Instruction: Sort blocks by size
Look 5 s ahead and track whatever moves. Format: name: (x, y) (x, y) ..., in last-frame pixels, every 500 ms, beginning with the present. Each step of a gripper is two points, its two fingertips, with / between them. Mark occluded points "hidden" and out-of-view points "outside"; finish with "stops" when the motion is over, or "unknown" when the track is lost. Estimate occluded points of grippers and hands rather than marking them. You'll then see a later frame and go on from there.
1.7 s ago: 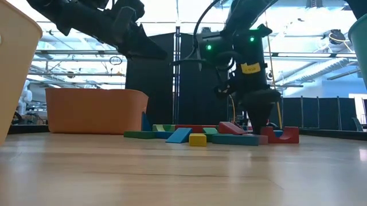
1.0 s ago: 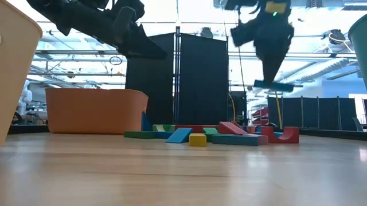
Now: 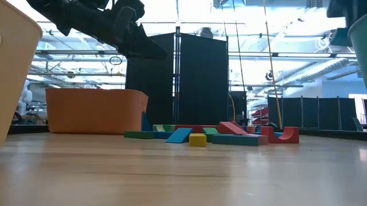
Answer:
robot's left gripper: (166, 56)/(167, 55) (166, 56)/(167, 54) (167, 56)/(167, 54) (167, 55)/(167, 54) (167, 56)/(167, 54) (167, 55)/(167, 54) (167, 55)/(167, 54) (167, 56)/(167, 54) (165, 60)/(165, 58) (156, 74)/(156, 74) (155, 75)/(154, 75)
robot's right gripper: (360, 37)/(355, 42) outside outside outside outside outside (338, 33)/(338, 39) (288, 61)/(299, 62) (269, 72)/(280, 73) (273, 92)/(284, 90) (278, 108)/(290, 105)

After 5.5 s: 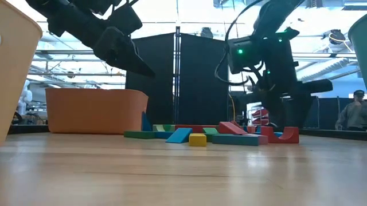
blue rectangular block: (278, 134) (279, 134) (279, 134) (282, 129) (290, 92) (314, 66) (338, 34) hidden hidden hidden hidden
robot's right gripper: (288, 133)/(301, 130) (276, 138)/(290, 136) (281, 140)/(291, 138) (284, 133)/(288, 133) (288, 96)/(291, 97) (311, 72)/(313, 74) (350, 37)/(350, 42) outside outside outside outside

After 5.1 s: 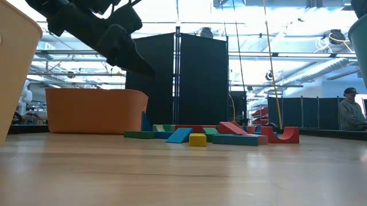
long blue plank block: (265, 134) (265, 134) (265, 134) (265, 134) (265, 134) (265, 134) (268, 134) (273, 134) stops
robot's left gripper: (155, 74)/(155, 74) (155, 74)/(155, 74) (155, 74)/(155, 74) (155, 76)/(154, 75) (157, 72)/(157, 72) (157, 72)/(157, 73) (157, 72)/(157, 73) (157, 73)/(157, 73) (155, 75)/(155, 76) (145, 89)/(143, 90) (145, 89)/(143, 90)
robot's right gripper: outside outside (278, 43)/(281, 54) (244, 71)/(251, 76) (246, 101)/(254, 104) (250, 120)/(258, 121) (260, 132)/(262, 132) (284, 127)/(285, 127) (277, 128)/(296, 127) (261, 135)/(290, 136) (270, 136)/(298, 135)

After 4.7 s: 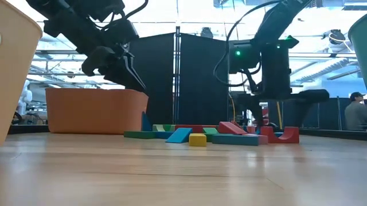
long blue plank block: (273, 134) (273, 134) (275, 134) (275, 132) (268, 89) (291, 56) (323, 42) (301, 53) (301, 60) (335, 51) hidden
robot's left gripper: (145, 89)/(143, 90) (145, 89)/(143, 90) (145, 89)/(143, 90) (144, 90)/(142, 91) (144, 89)/(143, 90) (144, 89)/(143, 90) (144, 89)/(143, 90) (155, 77)/(155, 78) (161, 70)/(162, 71) (161, 71)/(162, 72) (163, 67)/(164, 67)
robot's right gripper: (266, 137)/(295, 136) (269, 136)/(297, 135) (279, 140)/(293, 138) (278, 135)/(289, 134) (269, 85)/(277, 89) (301, 53)/(306, 61) outside/(365, 43) (320, 49)/(318, 57) (310, 68)/(307, 72) outside outside

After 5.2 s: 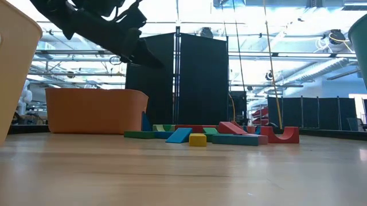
long blue plank block: (173, 135) (173, 135) (173, 135) (173, 135) (173, 135) (173, 135) (173, 135) (173, 135) (173, 135) (175, 134) (184, 113)
robot's left gripper: (163, 67)/(164, 66) (163, 67)/(164, 66) (163, 69)/(163, 68) (168, 92)/(166, 92) (171, 113)/(166, 115) (169, 128)/(162, 131) (171, 130)/(166, 134) (170, 128)/(166, 131) (167, 138)/(162, 141) (167, 136)/(165, 138) (174, 124)/(173, 125)
robot's right gripper: outside outside outside outside outside (319, 14)/(310, 26) (302, 25)/(296, 34) (299, 32)/(293, 39) (298, 32)/(291, 38) (285, 39)/(283, 44) (266, 61)/(269, 64)

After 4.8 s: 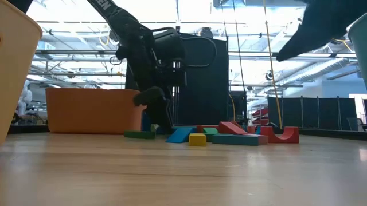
long blue plank block: (178, 130) (190, 93) (198, 70) (202, 62) (200, 63) (200, 61) (225, 50) (286, 40) (346, 36) (349, 28) hidden
teal plastic bin: (360, 46) (360, 46) (360, 46) (360, 46) (360, 46) (360, 46) (360, 46) (360, 46) hidden (357, 51) (357, 53)
robot's left gripper: (171, 131)/(170, 133) (185, 102)/(184, 102) (197, 69)/(193, 63) (196, 70)/(192, 63) (194, 72)/(191, 65) (194, 74)/(191, 62) (188, 34)/(182, 21) (183, 51)/(178, 44) (181, 61)/(179, 56) (181, 61)/(181, 58) (188, 92)/(186, 93)
robot's right gripper: (277, 58)/(277, 60) (259, 55)/(260, 56) (238, 64)/(233, 50) (221, 66)/(215, 51) (215, 63)/(213, 57) (215, 62)/(213, 58) (242, 48)/(240, 46) (304, 31)/(299, 33) outside outside/(366, 23) outside

